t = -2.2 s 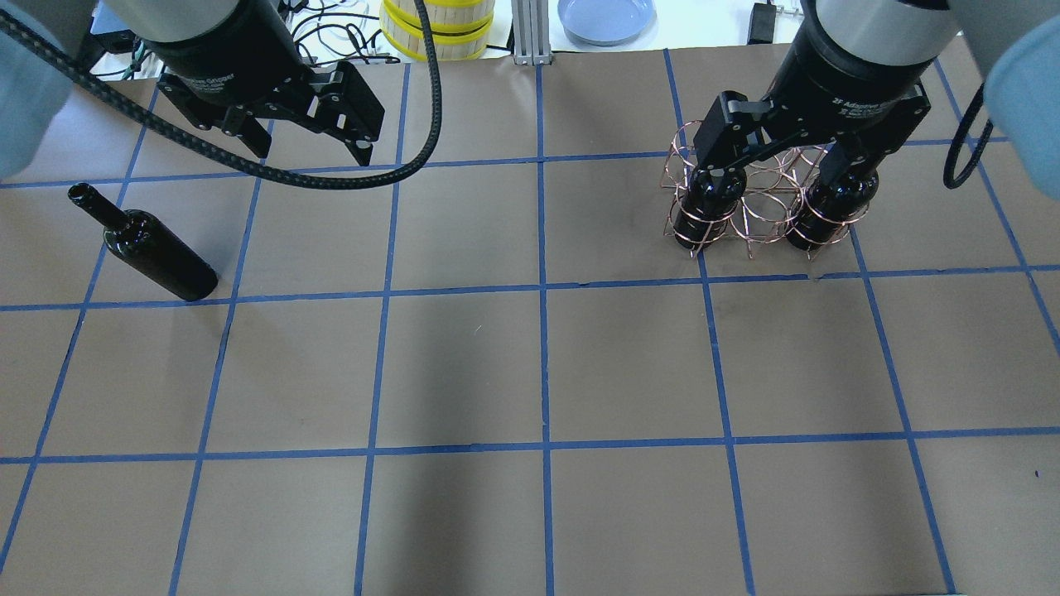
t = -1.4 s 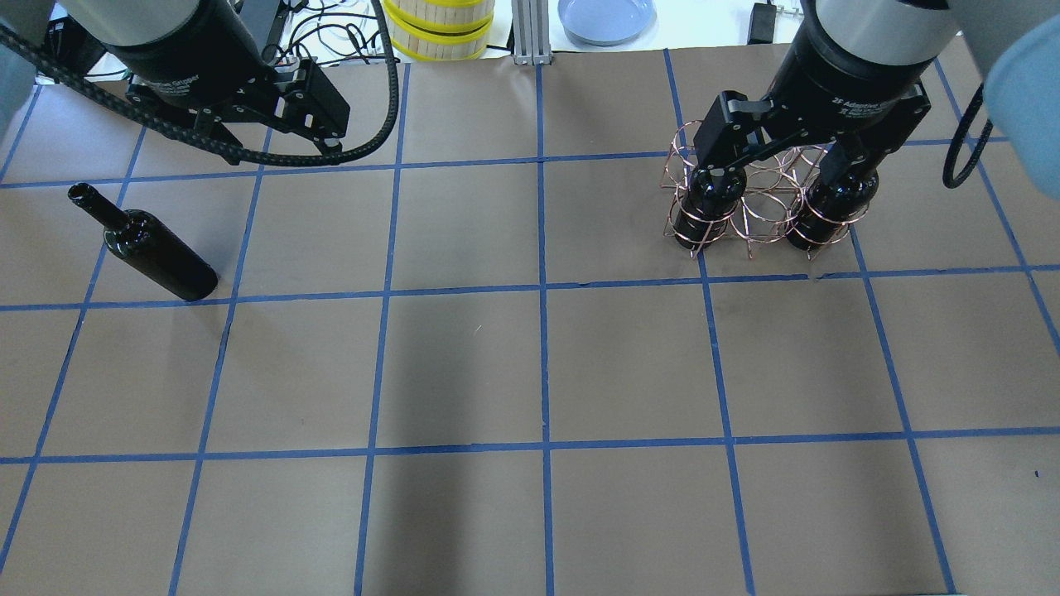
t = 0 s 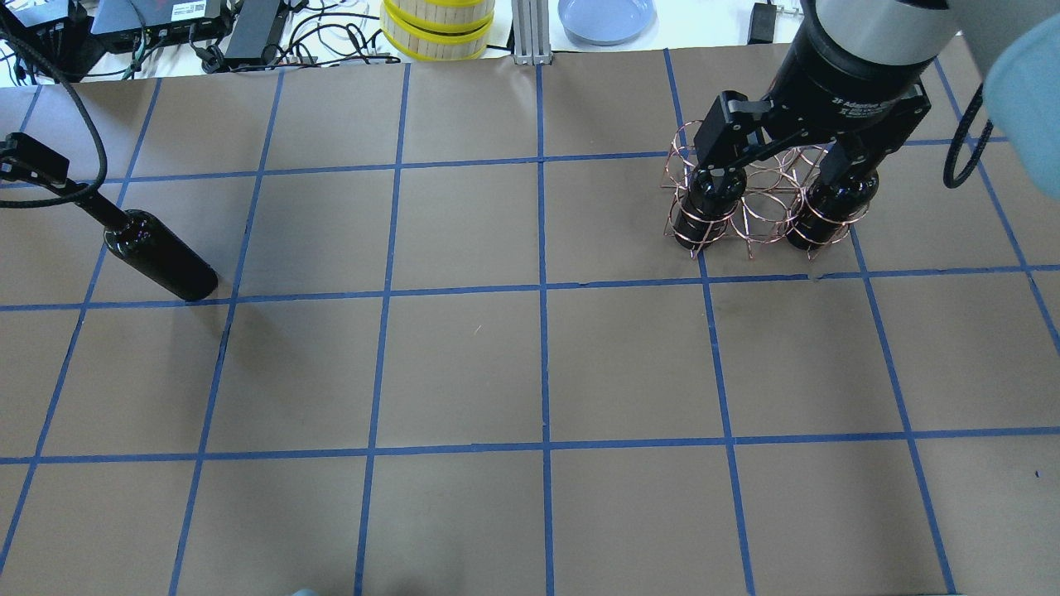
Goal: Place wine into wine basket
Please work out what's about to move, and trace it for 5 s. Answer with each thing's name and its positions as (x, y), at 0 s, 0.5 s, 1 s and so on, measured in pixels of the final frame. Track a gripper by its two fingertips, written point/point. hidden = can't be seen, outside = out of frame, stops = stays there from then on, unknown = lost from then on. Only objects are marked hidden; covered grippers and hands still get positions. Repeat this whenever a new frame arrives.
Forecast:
dark wine bottle: (154, 250) (154, 250) (154, 250) (154, 250) (154, 250) (154, 249) (157, 245) (236, 233) (385, 297) (452, 362) (489, 385)
robot's left gripper: outside/(68, 190) (32, 198)/(99, 196) (55, 202)/(119, 199) (67, 204)/(127, 202) (79, 206)/(126, 204) (95, 206)/(118, 206) (98, 200)/(121, 199) (181, 180)/(206, 180) (354, 239)/(381, 239) (447, 338)/(474, 345) (473, 339)/(501, 346)

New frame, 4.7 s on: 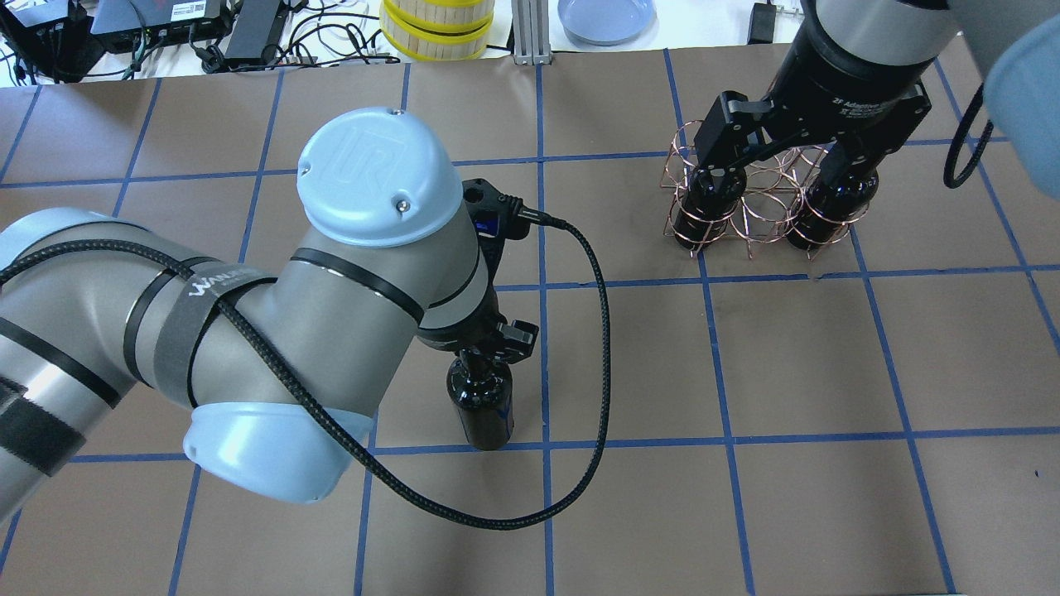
robot's left gripper: (465, 347)/(492, 354) (473, 338)/(500, 344) (469, 340)/(495, 346) (470, 341)/(497, 347) (477, 344)/(503, 350) (477, 343)/(503, 349) (480, 338)/(506, 343) (478, 341)/(504, 346) (476, 343)/(505, 347) (466, 332)/(509, 336) (352, 241)/(424, 239)

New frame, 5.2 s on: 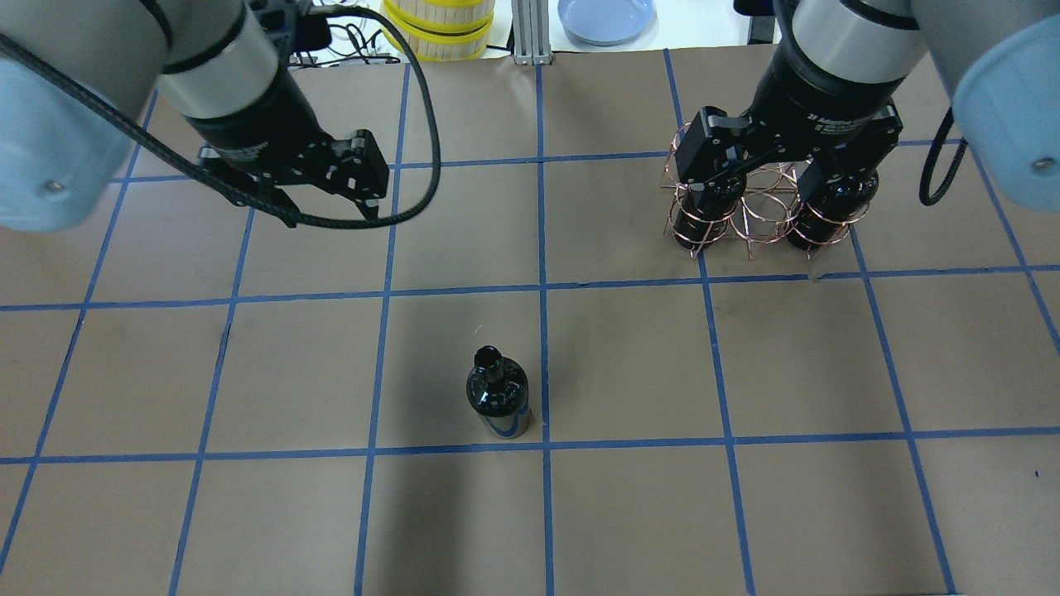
dark wine bottle: (497, 391) (497, 391) (497, 391) (497, 391) (497, 391) (497, 391) (497, 386) (532, 339) (643, 280) (766, 226) (830, 175)
robot's left gripper: (300, 221)/(374, 216) (218, 199)/(302, 193) (218, 187)/(309, 180) stops
robot's right gripper: (702, 197)/(799, 193) (594, 212)/(687, 217) (480, 288)/(566, 294) (445, 333)/(525, 338) (456, 354)/(534, 356) (464, 362)/(528, 364) (482, 362)/(510, 364) (509, 319)/(539, 321) (643, 227)/(676, 229) (799, 167)/(833, 167) (877, 102)/(912, 101)

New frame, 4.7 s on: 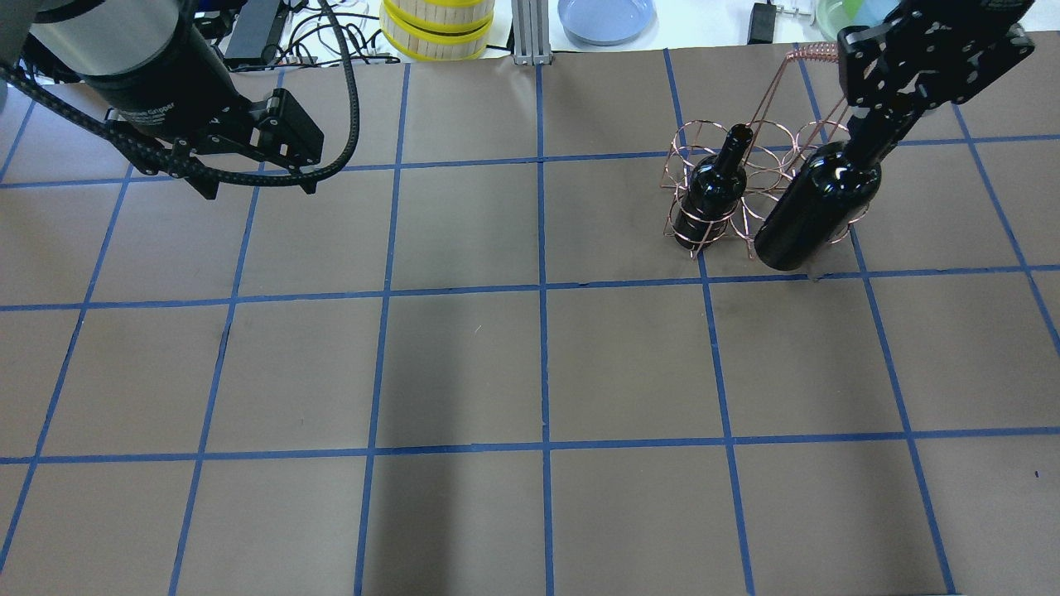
dark wine bottle: (821, 200) (832, 154) (818, 126) (806, 140) (798, 154) (792, 166) (786, 177) (780, 188) stops
robot's right gripper: (858, 133)/(893, 132) (869, 78)/(902, 77) (854, 57)/(885, 55) (839, 68)/(869, 67) (829, 90)/(858, 89) (816, 108)/(843, 107) (809, 125)/(835, 124) (797, 121)/(847, 119) (805, 94)/(886, 90) (832, 73)/(929, 66) (831, 112)/(932, 105)

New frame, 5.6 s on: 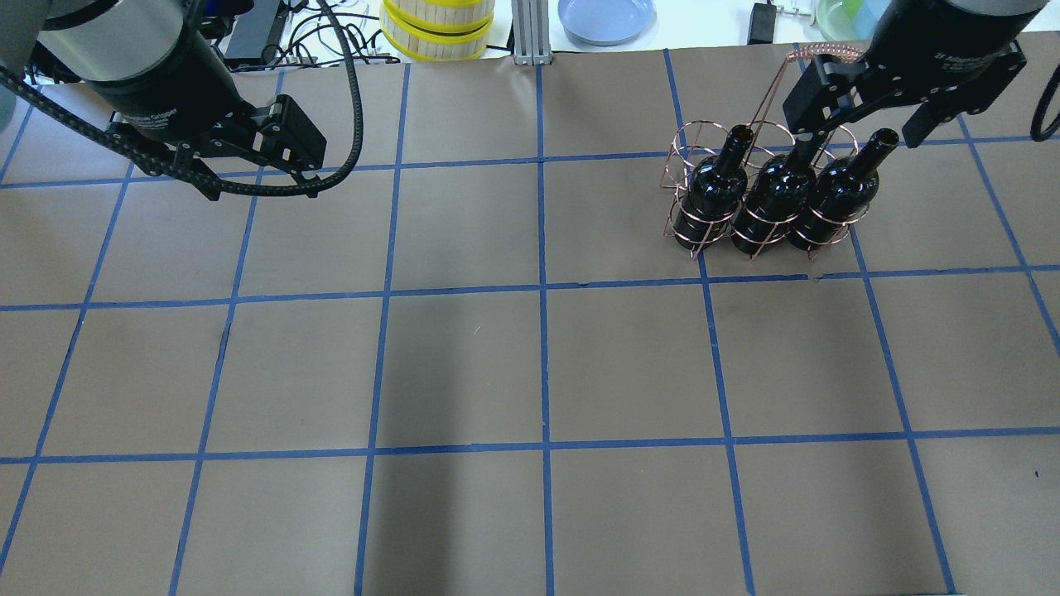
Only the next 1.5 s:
robot's right gripper: (806, 149)/(906, 138) (770, 152)/(867, 136) (764, 125)/(859, 109) (761, 120)/(856, 111)

